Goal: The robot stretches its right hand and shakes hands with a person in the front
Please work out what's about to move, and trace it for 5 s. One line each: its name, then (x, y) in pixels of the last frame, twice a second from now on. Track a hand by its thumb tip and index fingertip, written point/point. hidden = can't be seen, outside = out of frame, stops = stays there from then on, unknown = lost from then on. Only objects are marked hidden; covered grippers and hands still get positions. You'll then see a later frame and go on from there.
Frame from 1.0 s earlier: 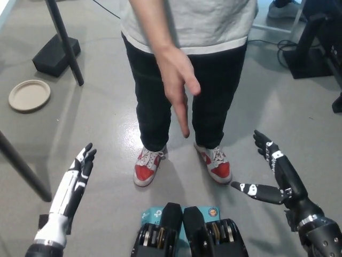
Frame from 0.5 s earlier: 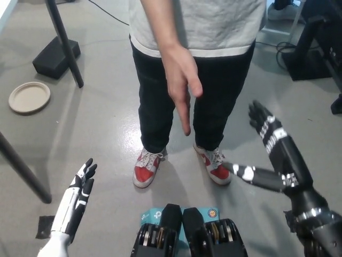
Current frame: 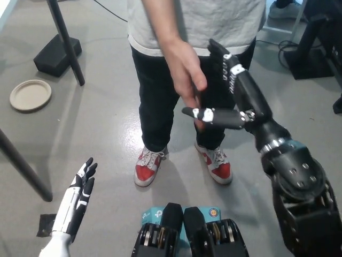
left robot hand: (93, 178)/(92, 158) (93, 176)/(92, 156) (93, 175)/(92, 155) (94, 175)/(92, 155) (94, 173)/(93, 154) (94, 168)/(94, 148) (95, 163)/(95, 143) stops
right robot hand: (183, 110)/(210, 40) (166, 105)/(200, 55) (162, 96)/(193, 51) (173, 61)/(191, 11) (185, 49)/(206, 3) (170, 90)/(186, 49) (169, 81)/(184, 34) (164, 65)/(182, 2) (172, 83)/(191, 25) (172, 101)/(186, 55) (174, 103)/(192, 46)
human hand: (203, 88)/(201, 130) (221, 85)/(219, 119) (230, 77)/(220, 109) (246, 59)/(236, 91) (276, 54)/(256, 88) (226, 73)/(223, 105) (233, 69)/(228, 96) (254, 67)/(240, 98) (254, 80)/(241, 110) (229, 83)/(223, 113) (236, 69)/(227, 106)

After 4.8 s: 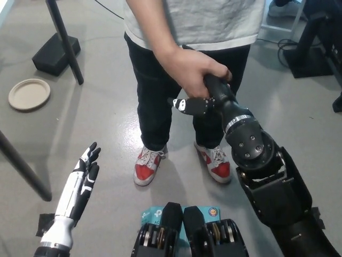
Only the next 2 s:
right robot hand: (168, 100)/(183, 46) (183, 107)/(206, 47) (232, 134)/(259, 78) (245, 167)/(272, 118) (241, 174)/(270, 127)
human hand: (230, 78)/(224, 107) (245, 56)/(231, 104) (175, 55)/(178, 110) (125, 59)/(124, 75) outside

